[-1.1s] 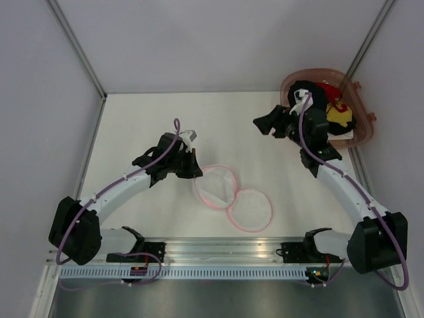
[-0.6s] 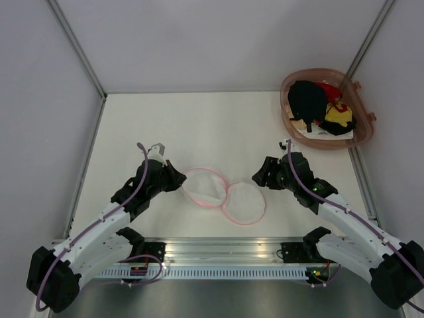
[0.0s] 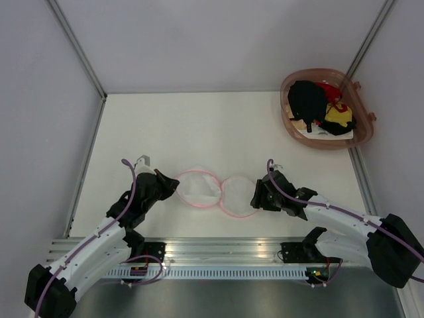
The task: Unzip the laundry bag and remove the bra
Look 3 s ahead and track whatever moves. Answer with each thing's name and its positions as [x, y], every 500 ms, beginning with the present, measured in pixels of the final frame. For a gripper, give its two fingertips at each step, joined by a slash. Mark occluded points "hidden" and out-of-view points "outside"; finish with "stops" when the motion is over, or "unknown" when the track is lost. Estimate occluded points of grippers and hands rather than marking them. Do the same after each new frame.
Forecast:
white mesh laundry bag with pink trim: [219, 192] [217, 194] [206, 184] [200, 182] [191, 184] [189, 187] [191, 189]
robot's left gripper: [178, 181]/[178, 181] [181, 183]/[181, 183] [186, 180]/[186, 180] [186, 177]/[186, 177] [178, 179]/[188, 173] [168, 179]/[178, 172] [167, 182]/[178, 173]
robot's right gripper: [251, 203]/[264, 205] [253, 201]/[253, 201] [228, 172]/[228, 172] [196, 171]/[196, 171] [182, 168]/[182, 168] [187, 174]/[187, 174] [182, 194]/[186, 190]

